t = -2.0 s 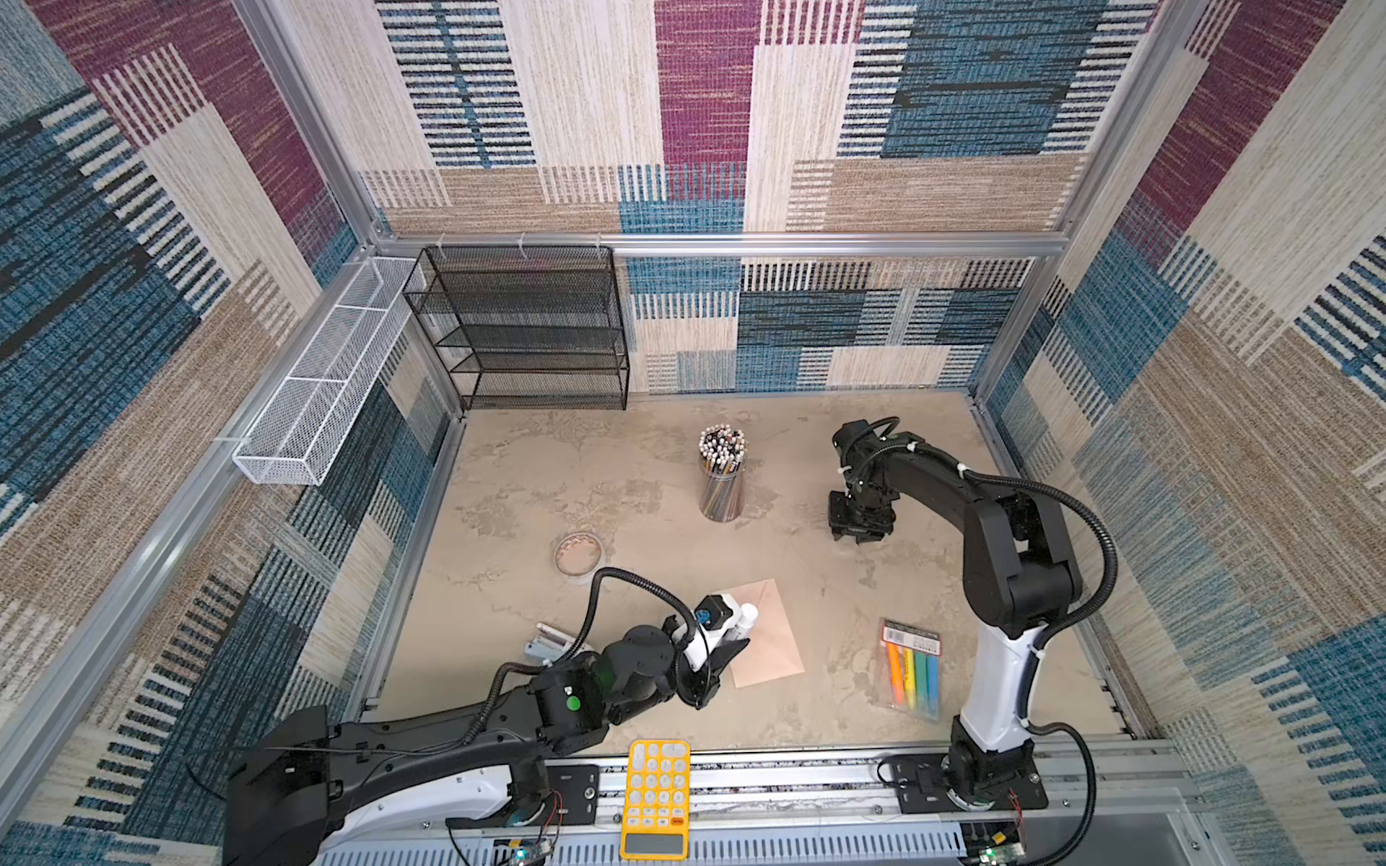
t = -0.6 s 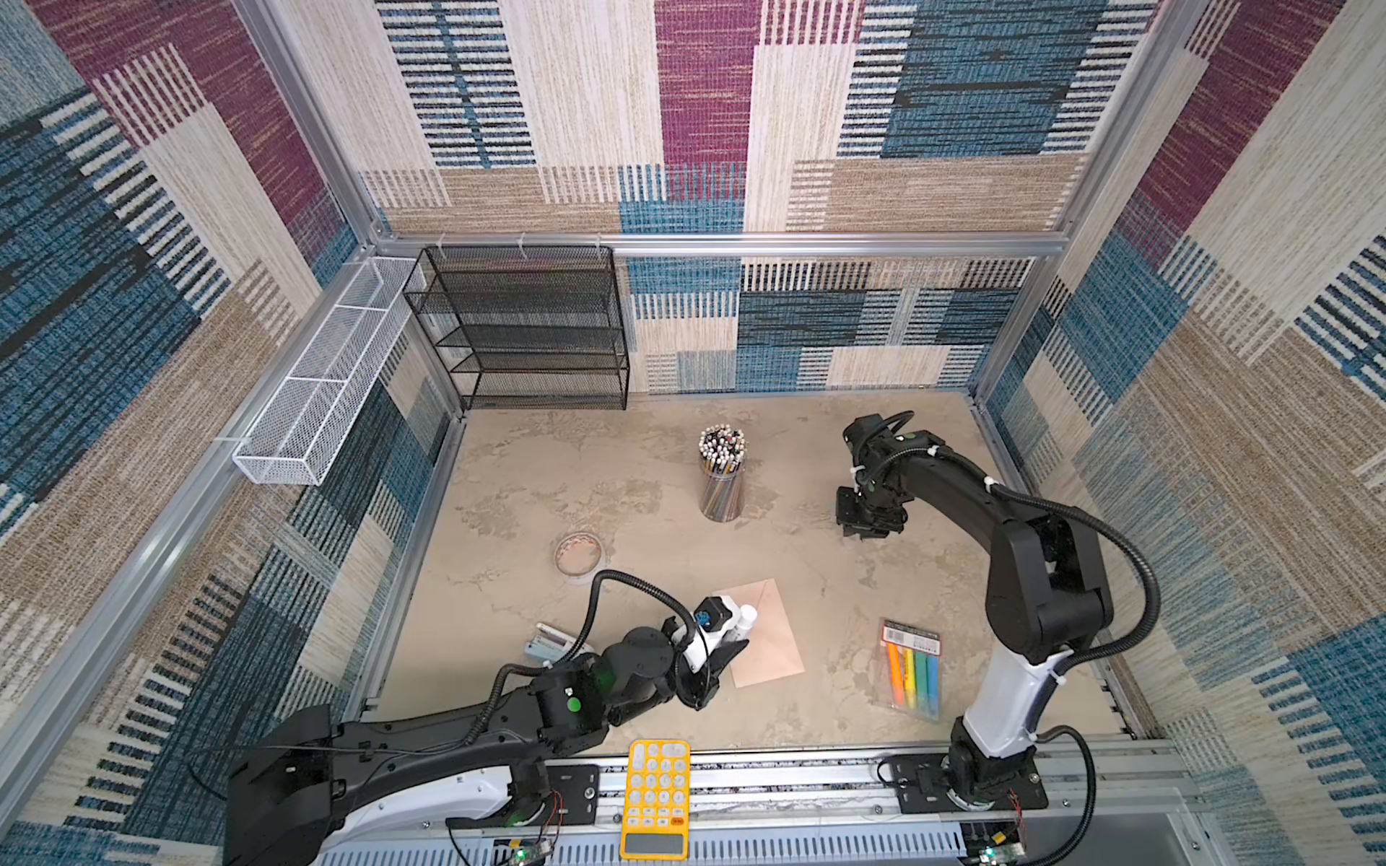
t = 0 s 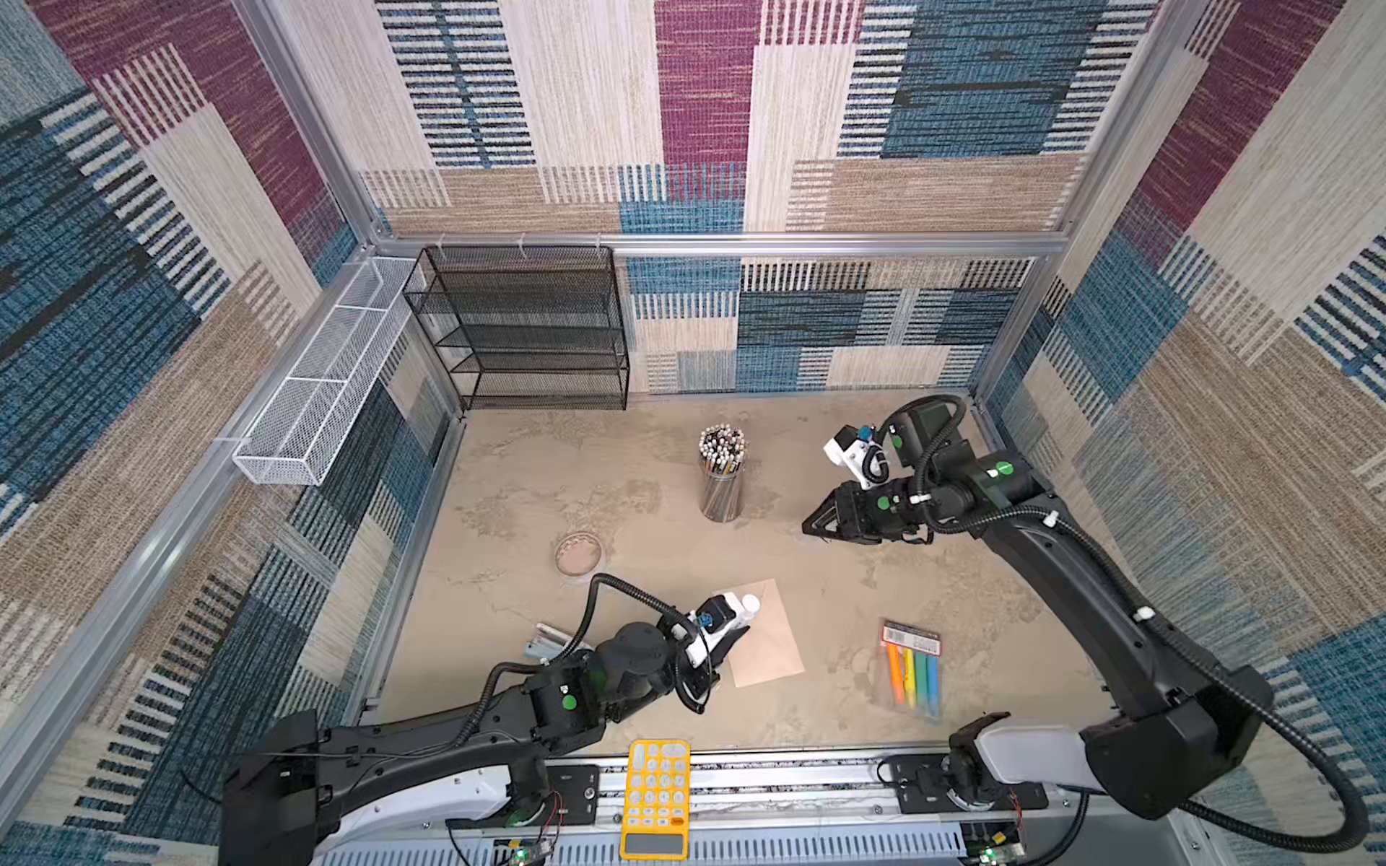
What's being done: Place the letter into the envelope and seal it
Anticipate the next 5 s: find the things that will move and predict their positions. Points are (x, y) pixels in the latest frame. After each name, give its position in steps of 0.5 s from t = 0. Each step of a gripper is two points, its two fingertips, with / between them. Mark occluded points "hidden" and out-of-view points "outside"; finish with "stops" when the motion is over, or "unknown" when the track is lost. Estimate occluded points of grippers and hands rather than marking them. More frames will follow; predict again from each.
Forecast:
white glue stick: (732, 619) (732, 606) (745, 598) (749, 595) (754, 595) stops
translucent glue cap: (799, 530) (786, 565) (780, 574) (778, 574) stops
robot's left gripper: (736, 612)/(746, 626) (735, 596)/(745, 609) (749, 587)/(759, 601) (755, 587)/(765, 601) stops
robot's right gripper: (804, 528)/(814, 530) (793, 562)/(799, 563) (787, 569)/(793, 570) (785, 570)/(791, 571) (783, 572)/(790, 573) (780, 563)/(788, 564) stops

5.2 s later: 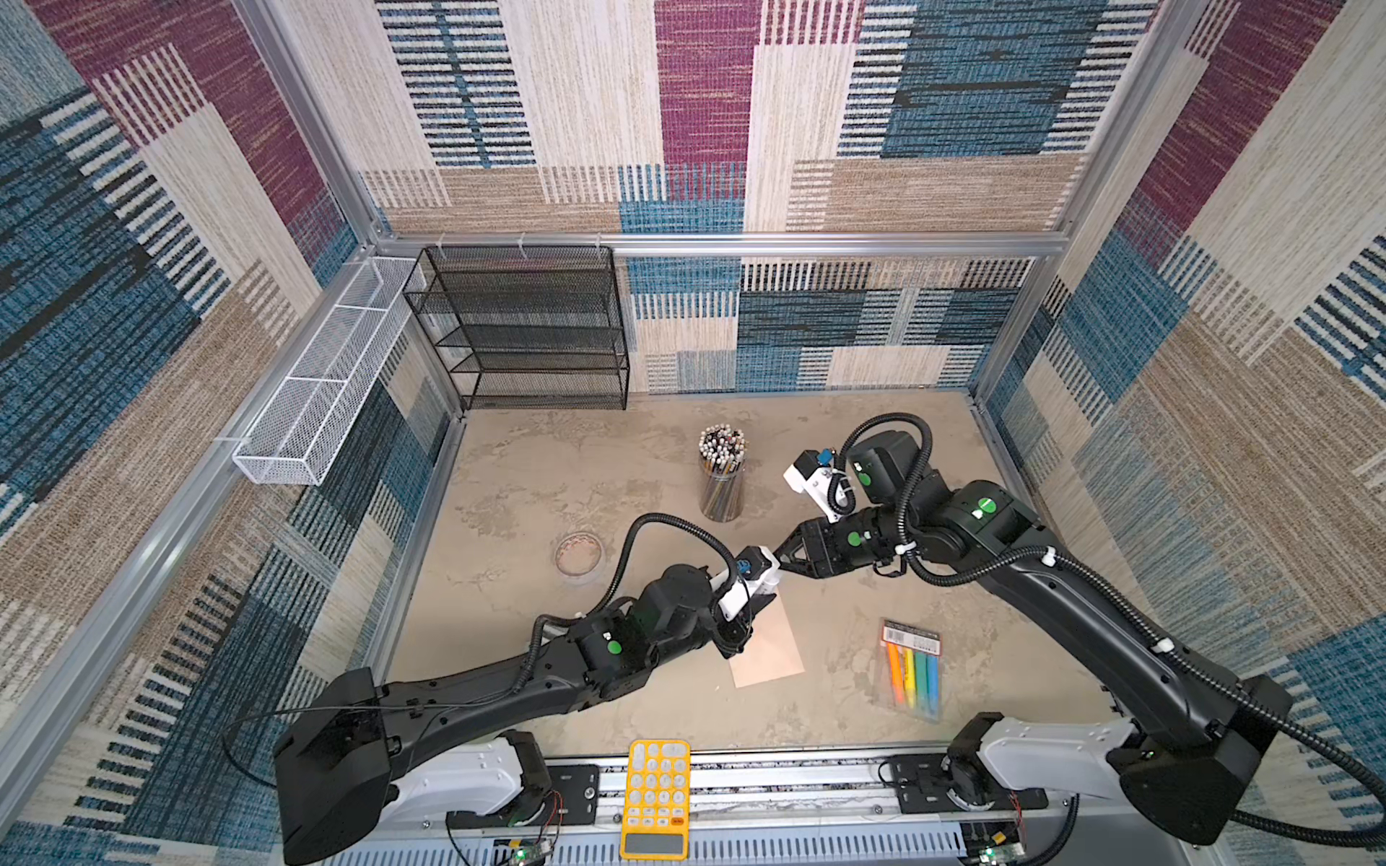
white glue stick: (756, 585) (749, 583) (743, 582) (738, 585) (734, 591) (730, 593) (727, 593) (725, 593) (699, 600) (672, 611) hidden
translucent glue cap: (771, 565) (765, 565) (760, 565) (755, 570) (749, 576) (745, 578) (741, 577) (738, 576) (709, 581) hidden hidden
robot's left gripper: (762, 581)/(772, 594) (763, 582)/(772, 594) (753, 583)/(763, 596) (749, 588)/(758, 601) (742, 594)/(751, 606) (740, 590)/(749, 603) (738, 586)/(748, 598) (737, 591)/(747, 604) (700, 605)/(712, 614) (660, 643)/(674, 648) (655, 655)/(669, 657)
robot's right gripper: (771, 563)/(783, 560) (767, 566)/(780, 563) (756, 568)/(767, 564) (751, 574)/(762, 570) (744, 580)/(755, 577) (743, 573)/(754, 569) (738, 555)/(755, 550) (739, 521)/(763, 516) (774, 550)/(794, 541) (767, 598)/(784, 587) (765, 607)/(781, 597)

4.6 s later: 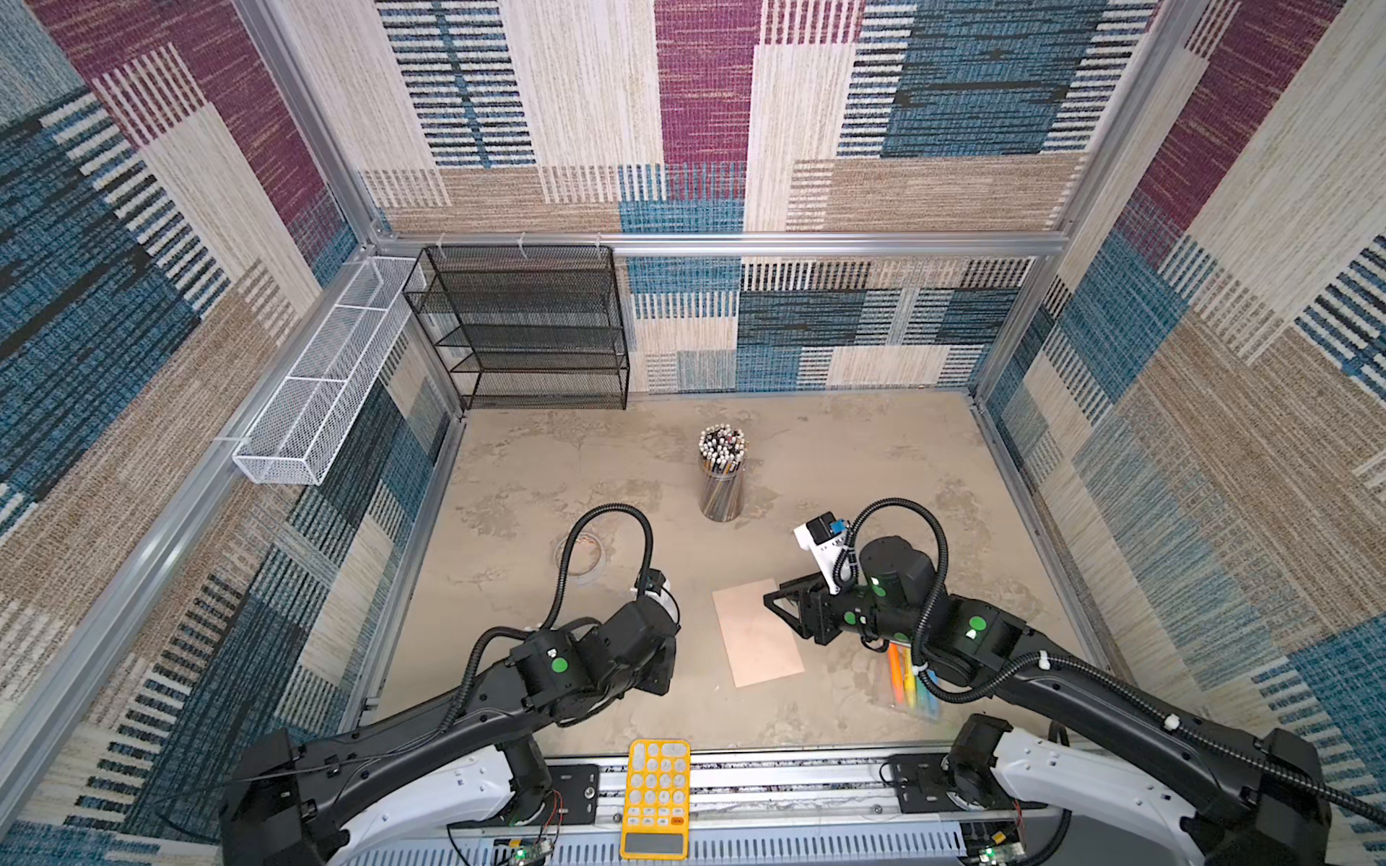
white glue stick: (667, 613) hidden hidden hidden hidden (676, 656) stops
robot's left gripper: (658, 647)/(672, 650) (657, 657)/(670, 658) (666, 660)/(680, 662) (665, 665)/(679, 666) (657, 663)/(691, 666) (649, 641)/(707, 646) (610, 574)/(672, 581) (517, 558)/(581, 549) (478, 580)/(538, 560) (491, 556)/(548, 541) (509, 516)/(563, 507)
robot's right gripper: (765, 601)/(781, 591) (765, 609)/(781, 599) (765, 610)/(782, 600) (769, 612)/(785, 603) (769, 611)/(786, 602) (770, 605)/(789, 595) (779, 576)/(805, 564) (892, 537)/(940, 541) (907, 525)/(955, 532) (900, 501)/(947, 503) (893, 504)/(949, 504)

